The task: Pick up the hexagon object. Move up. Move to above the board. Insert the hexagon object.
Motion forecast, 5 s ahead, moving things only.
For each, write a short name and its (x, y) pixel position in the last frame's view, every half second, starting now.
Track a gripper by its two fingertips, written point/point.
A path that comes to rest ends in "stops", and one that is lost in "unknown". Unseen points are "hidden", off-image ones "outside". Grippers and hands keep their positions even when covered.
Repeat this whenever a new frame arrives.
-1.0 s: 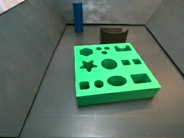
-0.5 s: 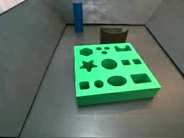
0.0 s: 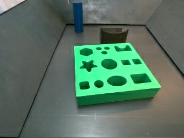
blue hexagonal peg: (78, 17) (78, 17) (81, 17) (82, 16) (81, 12) (81, 6) (81, 2) hidden hidden hidden (81, 1)
gripper: (88, 4)/(72, 5) (90, 10)/(74, 11) (86, 10)/(79, 10) (85, 10)/(78, 10) (85, 3)/(77, 3) outside outside outside outside outside outside

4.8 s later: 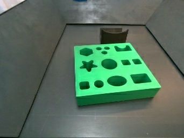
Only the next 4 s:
blue hexagonal peg: (80, 0) (83, 2) (86, 4) (88, 8) (88, 15) (89, 24) (88, 31) (89, 35) (82, 40)
green board with shaped holes: (113, 72) (113, 72) (113, 72) (113, 72) (113, 72) (113, 72) (113, 71) (113, 69) (107, 68)
gripper: outside outside outside outside outside (97, 15)/(84, 15) (95, 21)/(83, 21) (96, 27)/(85, 27) (88, 34)/(78, 35)

